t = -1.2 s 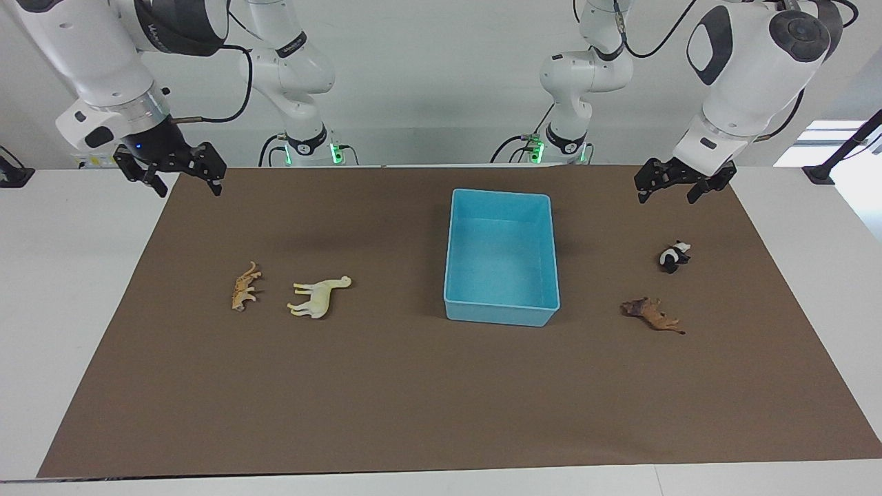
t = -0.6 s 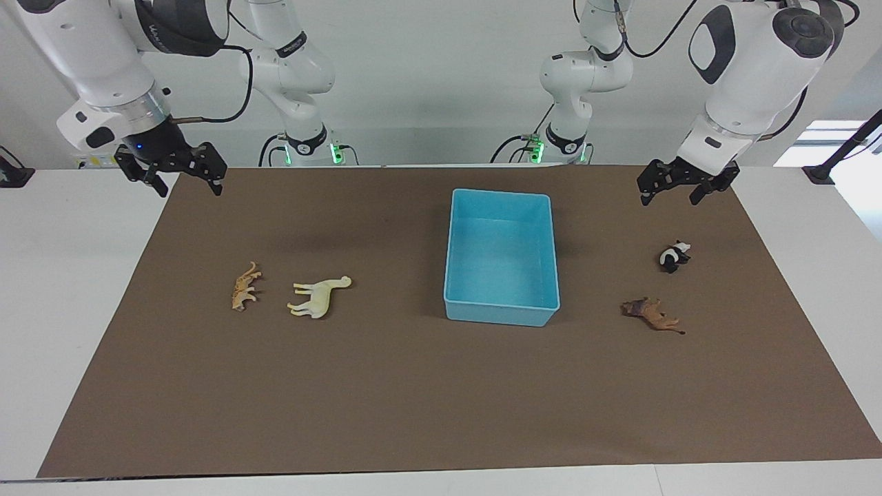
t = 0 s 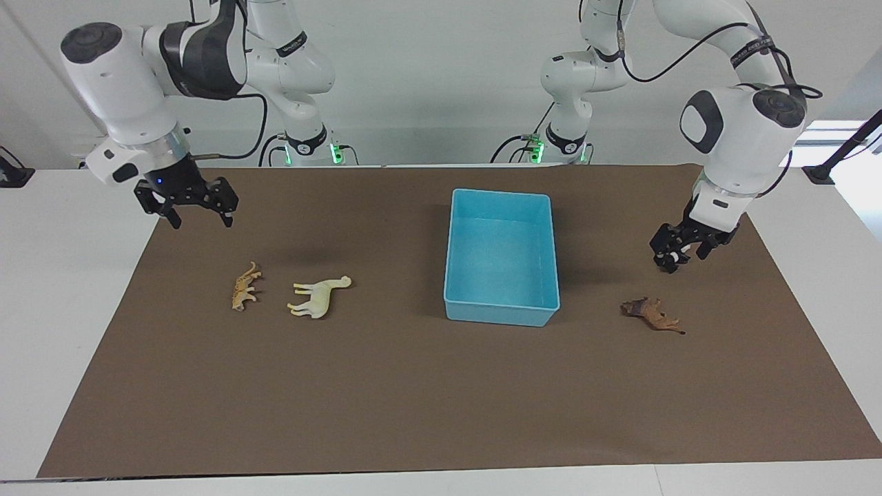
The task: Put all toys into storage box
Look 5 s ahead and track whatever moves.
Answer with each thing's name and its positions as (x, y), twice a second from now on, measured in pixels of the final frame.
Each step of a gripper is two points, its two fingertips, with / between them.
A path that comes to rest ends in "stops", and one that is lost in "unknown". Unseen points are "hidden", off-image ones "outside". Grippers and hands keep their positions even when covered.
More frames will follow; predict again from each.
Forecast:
orange toy tiger: (245, 287) (245, 287) (245, 287) (245, 287) (241, 291) (234, 292) (254, 289) (308, 282) (413, 257) (469, 269) (505, 295)
brown toy lion: (650, 314) (650, 314) (650, 314) (652, 315) (656, 313) (645, 295) (565, 257) (515, 249) stops
robot's left gripper: (661, 263)/(700, 256) (654, 302)/(683, 288) (653, 318)/(677, 301) (647, 324)/(668, 307) (654, 321)/(664, 313) (655, 310)/(663, 303) (560, 264)/(569, 257) (512, 250)/(531, 237) (589, 243)/(623, 231) (661, 248)/(700, 251) (660, 252)/(696, 258)
robot's right gripper: (179, 225)/(227, 224) (201, 292)/(244, 289) (221, 297)/(261, 294) (224, 294)/(263, 291) (228, 297)/(257, 293) (234, 300)/(245, 299) (241, 298)/(254, 297) (312, 287)/(325, 289) (406, 267)/(418, 270) (484, 250)/(504, 255) (403, 262)/(440, 272)

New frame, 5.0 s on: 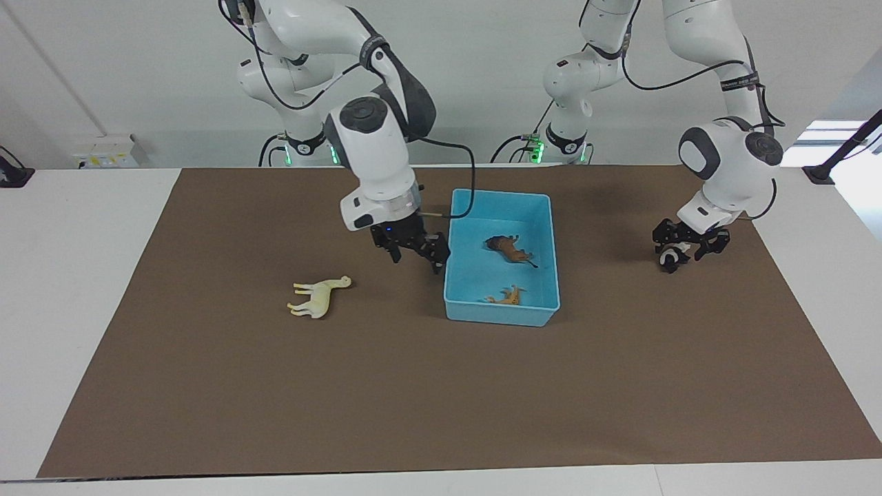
cream toy llama: (318, 296) (318, 296) (318, 296) (318, 296) (318, 298) (337, 286) (357, 273) (480, 239) (483, 266) (474, 269) (474, 269)
black and white toy panda: (674, 256) (674, 256) (680, 259) (673, 257) (580, 240) (541, 258) (507, 278) (507, 278) (513, 277) stops
robot's left gripper: (660, 251)/(696, 257) (662, 247)/(698, 252) (666, 250)/(685, 252) (666, 253)/(679, 253) (560, 232)/(573, 229) (516, 235)/(533, 232) (532, 224)/(569, 215) (619, 196)/(660, 190) (636, 193)/(678, 189) (642, 200)/(686, 198) (643, 201)/(688, 199)
robot's right gripper: (397, 263)/(434, 273) (321, 286)/(362, 284) (299, 293)/(338, 285) (303, 299)/(341, 292) (307, 311)/(338, 305) (302, 309)/(319, 306) (355, 281)/(371, 282) (476, 246)/(492, 248) (454, 247)/(490, 255) (354, 266)/(396, 267) (231, 227)/(279, 222)

